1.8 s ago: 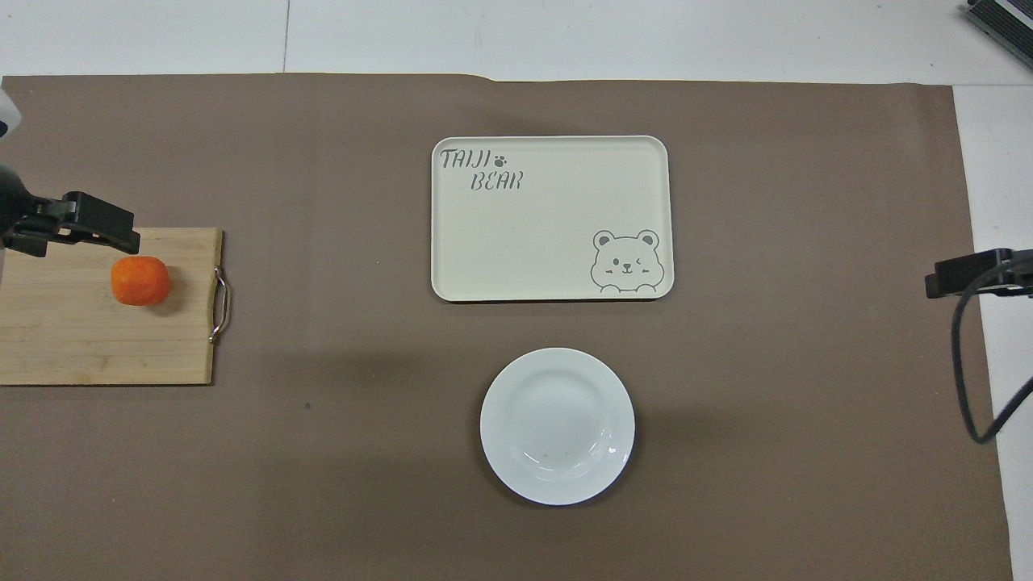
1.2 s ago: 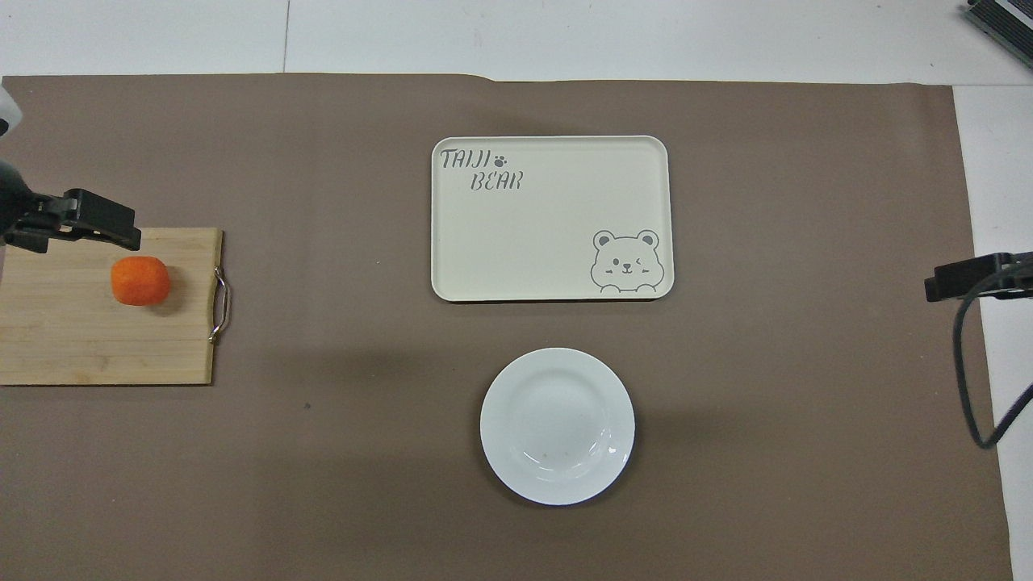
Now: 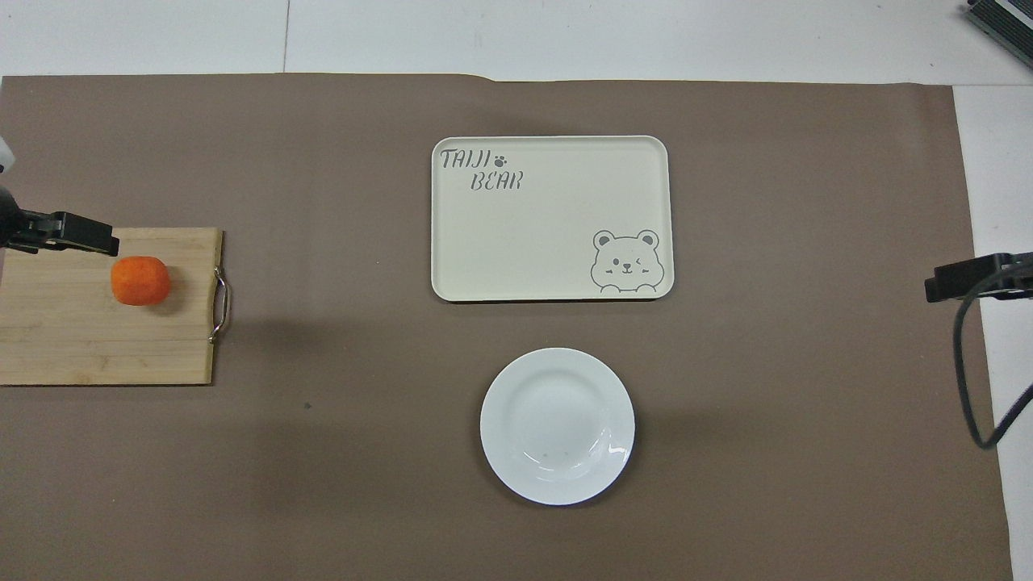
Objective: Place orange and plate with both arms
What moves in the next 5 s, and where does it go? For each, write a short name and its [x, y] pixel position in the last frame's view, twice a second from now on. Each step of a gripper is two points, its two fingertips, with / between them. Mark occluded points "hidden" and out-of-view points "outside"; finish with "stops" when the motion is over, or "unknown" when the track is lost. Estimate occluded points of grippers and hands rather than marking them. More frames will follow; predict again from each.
orange: [140, 281] [140, 281] [140, 281] [140, 281] [140, 281] [139, 280] [120, 266] [84, 253] [74, 255] [189, 266] [313, 294]
robot's left gripper: [108, 246]/[32, 244] [114, 254]/[43, 254] [135, 261]/[71, 262] [162, 271]/[103, 273] [174, 279]/[116, 282] [171, 279]/[122, 281] [155, 267]/[104, 268] [119, 255]/[60, 256] [127, 257]/[58, 260] [231, 269]/[163, 267] [351, 294]/[284, 291]

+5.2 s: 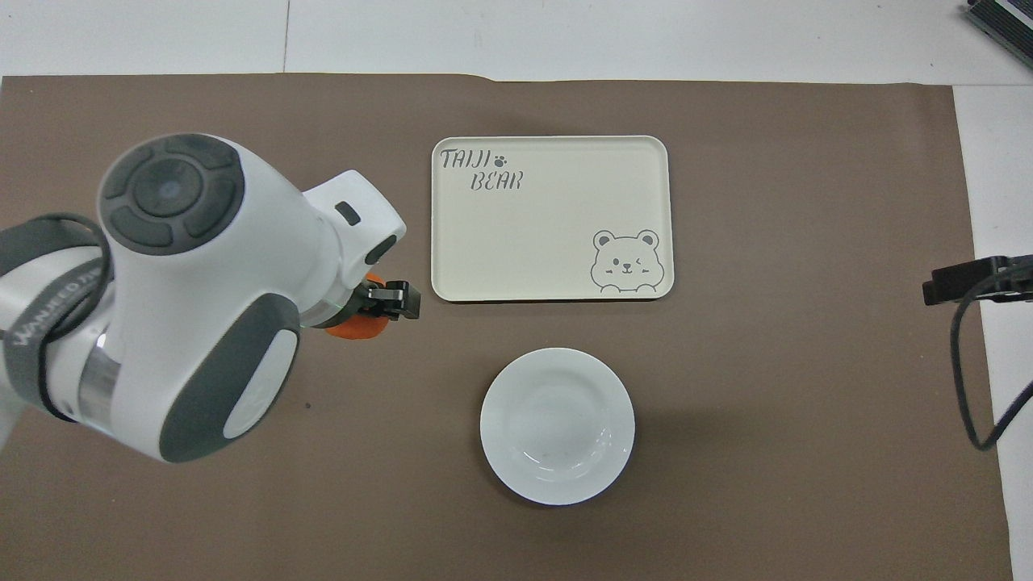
orange: [355, 305] hidden hidden hidden hidden [552, 418] stops
robot's left gripper: [390, 308]/[323, 305] [504, 371]/[444, 369] [546, 392]/[492, 389] [573, 408]/[522, 407] [581, 405]/[522, 407] [532, 367]/[467, 374] [415, 284]/[340, 292] [315, 246]/[237, 252] [182, 237]/[101, 238] [129, 255]/[43, 257] [115, 279]/[26, 281]
robot's right gripper: [1027, 290]/[933, 293] [1027, 291]/[933, 294] [1026, 293]/[932, 295] [1026, 293]/[932, 296] [1026, 293]/[932, 296] [1014, 295]/[923, 297] [904, 302]/[835, 301] [793, 331]/[750, 336] [754, 364]/[724, 368] [717, 384]/[695, 393] [684, 400]/[670, 412]

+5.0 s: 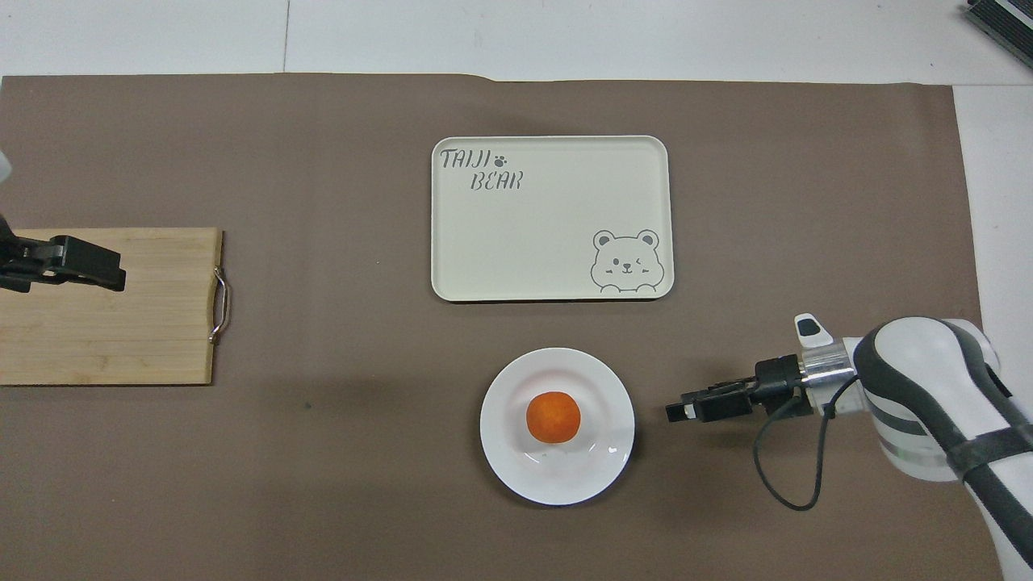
orange: [552, 418] [552, 418] [552, 418] [552, 418] [552, 418] [546, 422] [526, 443] [546, 454] [541, 443] [531, 406] [523, 326]
white round plate: [557, 426] [557, 426] [557, 426] [557, 426] [557, 426] [556, 427] [549, 428] [541, 421] [535, 409] [528, 372] [527, 295]
robot's right gripper: [683, 401]/[669, 412] [653, 413]/[636, 422] [642, 421]/[624, 429] [628, 424]/[607, 431] [623, 427]/[601, 435] [609, 431]/[599, 434] [604, 432]/[603, 433] [596, 430]/[595, 430] [590, 420]/[589, 420] [585, 386]/[584, 386] [585, 303]/[584, 302]

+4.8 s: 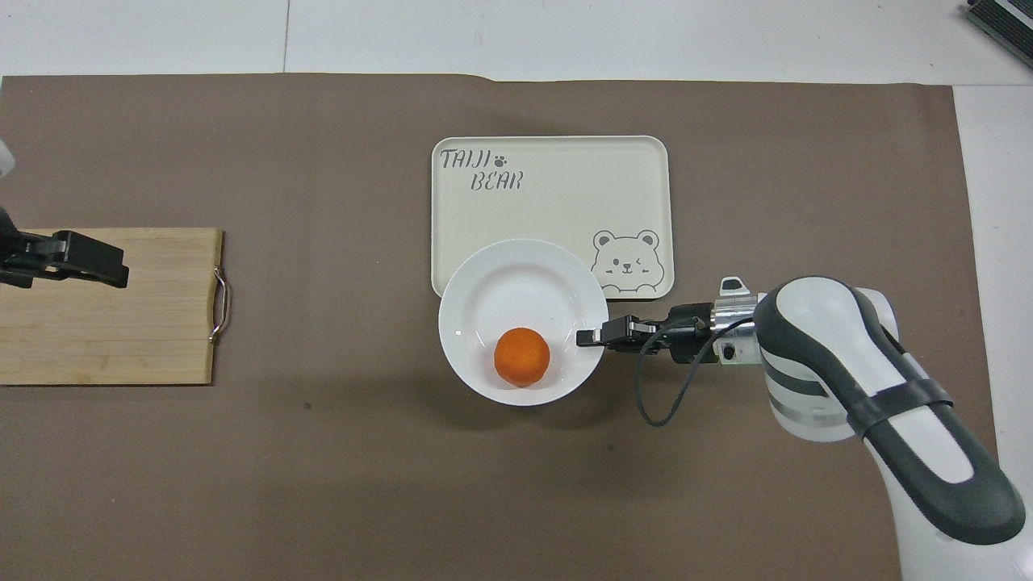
orange: [521, 355] [526, 283] [529, 222] [532, 227] [535, 235] [542, 243] stops
white round plate: [523, 323] [532, 253] [539, 194] [542, 201] [544, 209] stops
robot's right gripper: [580, 340]/[579, 340] [597, 259]/[596, 258] [587, 220]/[585, 219] [592, 222]/[591, 221] [589, 233]/[588, 232] [599, 243]/[590, 234] [641, 235]/[611, 217] [700, 224]/[656, 212] [794, 218]/[736, 209] [902, 244]/[832, 239] [964, 272]/[885, 268]

